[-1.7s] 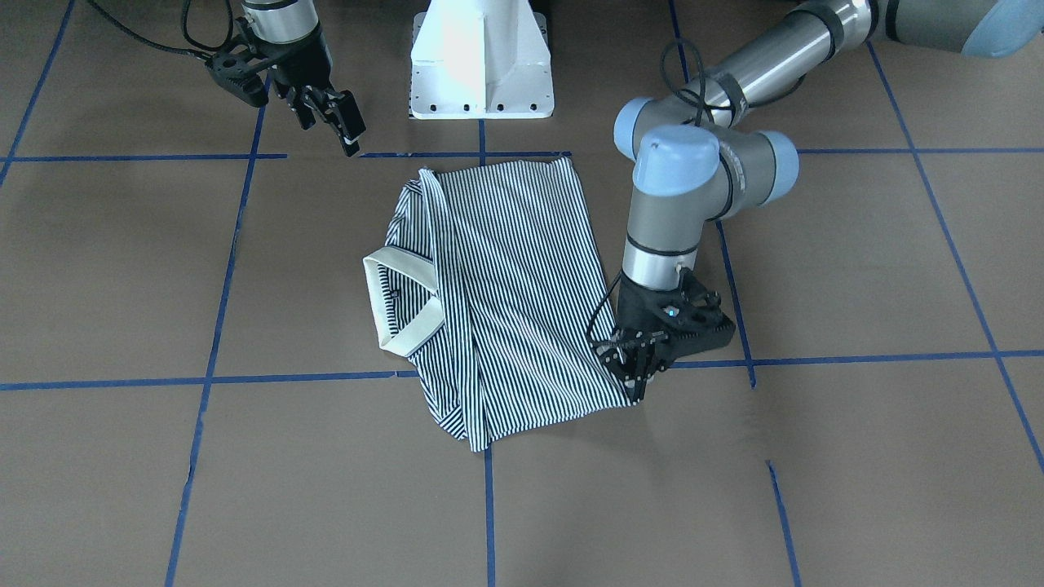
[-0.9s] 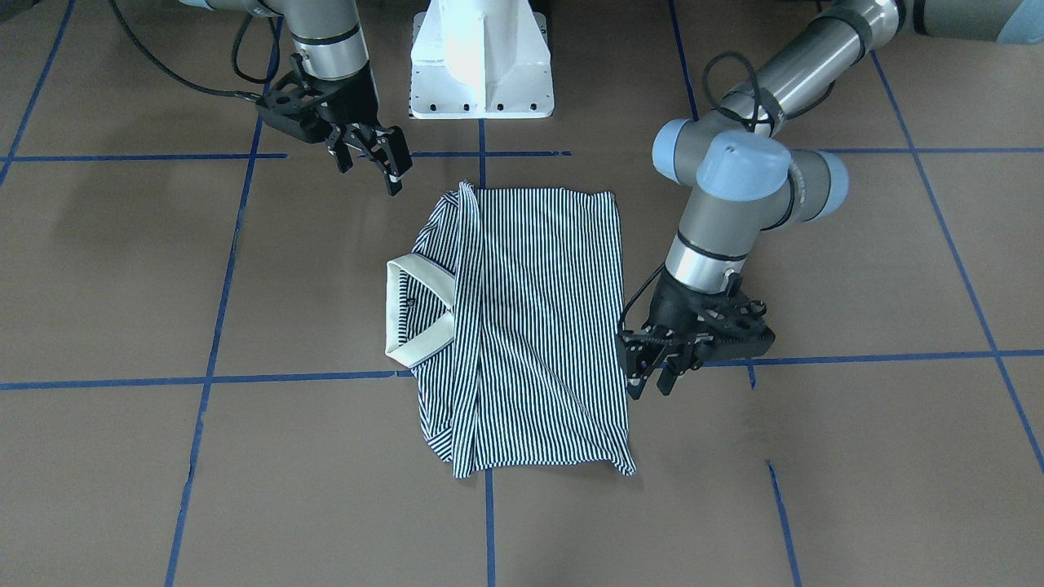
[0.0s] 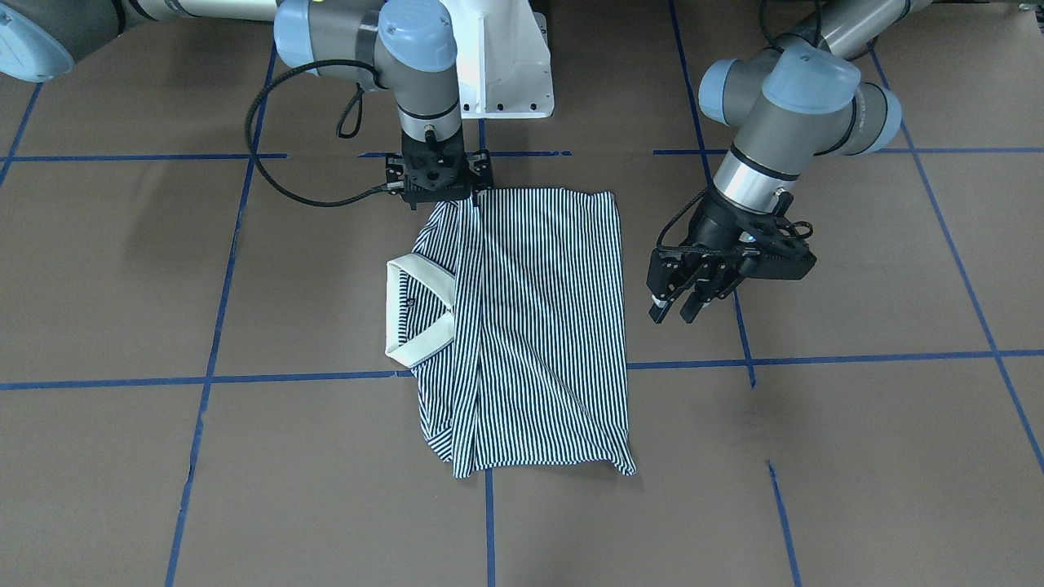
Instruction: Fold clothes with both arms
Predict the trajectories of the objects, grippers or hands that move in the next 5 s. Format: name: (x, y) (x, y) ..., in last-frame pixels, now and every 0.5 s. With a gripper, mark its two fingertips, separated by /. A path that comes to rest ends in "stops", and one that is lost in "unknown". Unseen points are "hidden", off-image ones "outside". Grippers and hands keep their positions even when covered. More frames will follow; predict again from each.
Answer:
robot's right gripper: (472, 204)/(416, 207) (496, 209)/(442, 213) (487, 205)/(435, 207) (454, 201)/(402, 202) (395, 180)/(341, 184) (417, 180)/(362, 185) (470, 209)/(421, 213) (475, 212)/(446, 215) (466, 213)/(454, 215) (453, 212)/(453, 212) (424, 205)/(424, 205)

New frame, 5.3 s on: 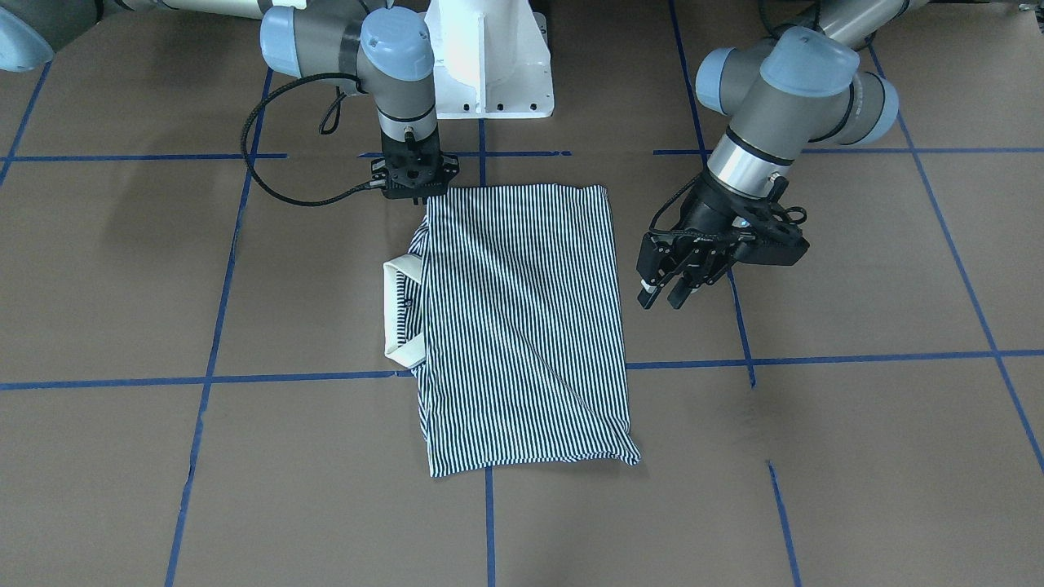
robot's left gripper: (671, 310)/(643, 309) (671, 310)/(643, 309) (671, 308)/(642, 308) (675, 305)/(647, 305) (676, 304)/(648, 303) (675, 303)/(647, 302) (675, 303)/(647, 302) (675, 303)/(647, 302) (676, 301)/(647, 300) (676, 294)/(647, 294) (673, 284)/(645, 285)
robot's right gripper: (423, 201)/(421, 201) (437, 196)/(414, 197) (451, 196)/(429, 186) (459, 202)/(433, 185) (460, 206)/(432, 187) (462, 209)/(427, 185) (460, 211)/(428, 190) (458, 211)/(432, 193) (448, 204)/(445, 203) (448, 198)/(445, 197) (431, 186)/(428, 184)

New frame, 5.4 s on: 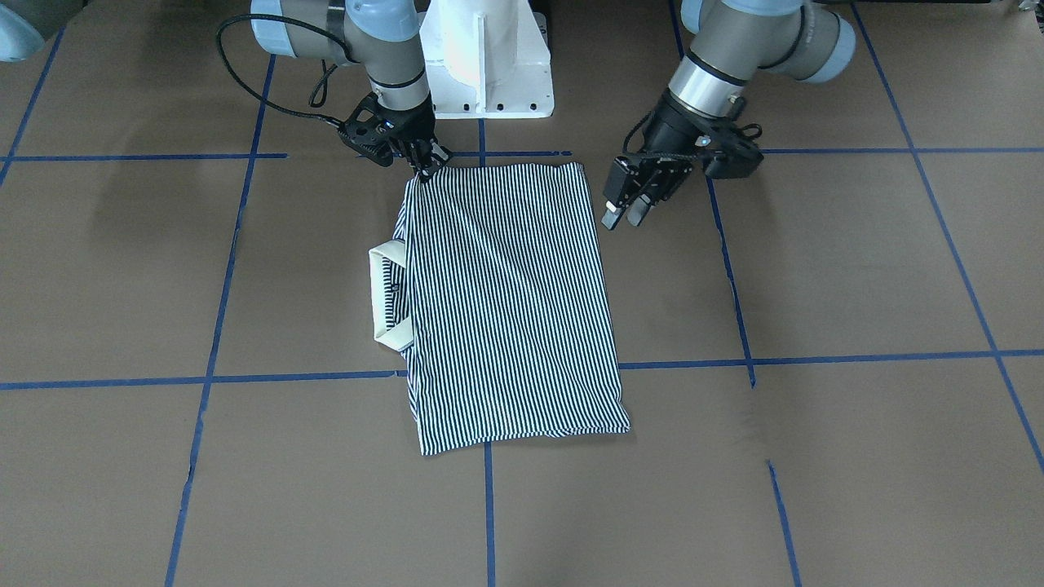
striped shirt with white collar: (504, 305) (502, 303) (501, 302) (501, 302) (500, 298) (498, 291) (496, 284) (493, 281) (488, 280) (489, 291) (492, 310)
robot's left gripper: (629, 228)/(605, 230) (597, 187)/(575, 193) (590, 176)/(569, 182) (587, 175)/(573, 179) (583, 173)/(572, 176) (575, 173)/(575, 174) (570, 153)/(569, 154) (565, 100)/(565, 100) (571, 140)/(571, 140) (588, 229)/(588, 229) (622, 358)/(620, 358)
robot's right gripper: (427, 180)/(424, 179) (425, 177)/(422, 176) (425, 176)/(422, 175) (426, 176)/(423, 174) (425, 176)/(423, 174) (425, 176)/(423, 175) (421, 169)/(418, 168) (399, 121)/(397, 119) (399, 173)/(396, 171) (416, 271)/(413, 269) (431, 392)/(421, 385)

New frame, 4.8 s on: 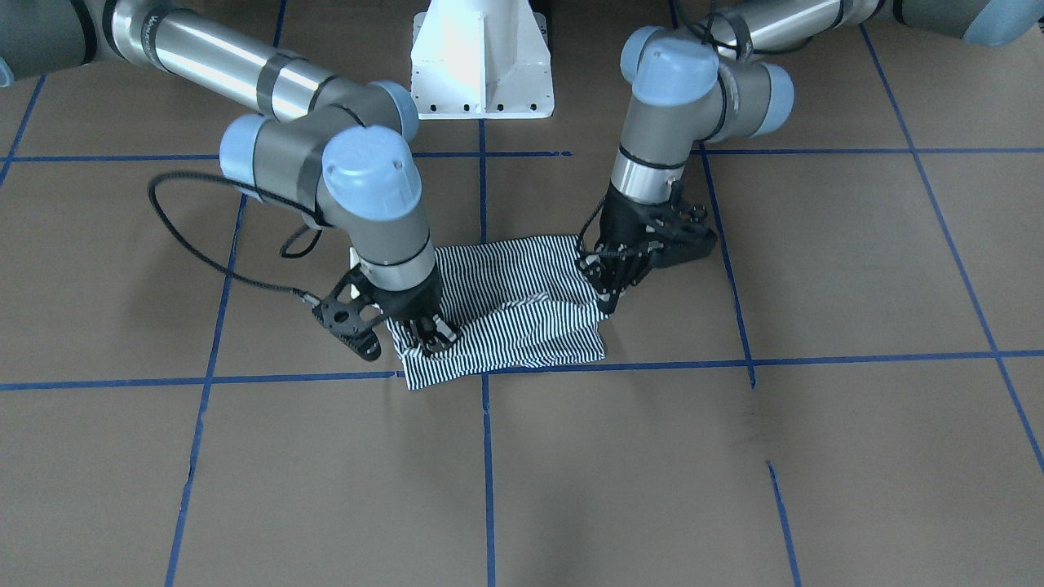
robot's left gripper: (604, 314)/(604, 314) (655, 386)/(629, 391) (690, 338)/(664, 339) (823, 304)/(794, 300) outside/(1016, 293) outside outside outside outside outside outside
robot's right gripper: (430, 347)/(425, 343) (417, 442)/(378, 417) (331, 434)/(279, 406) (154, 412)/(102, 390) outside outside outside outside outside outside outside

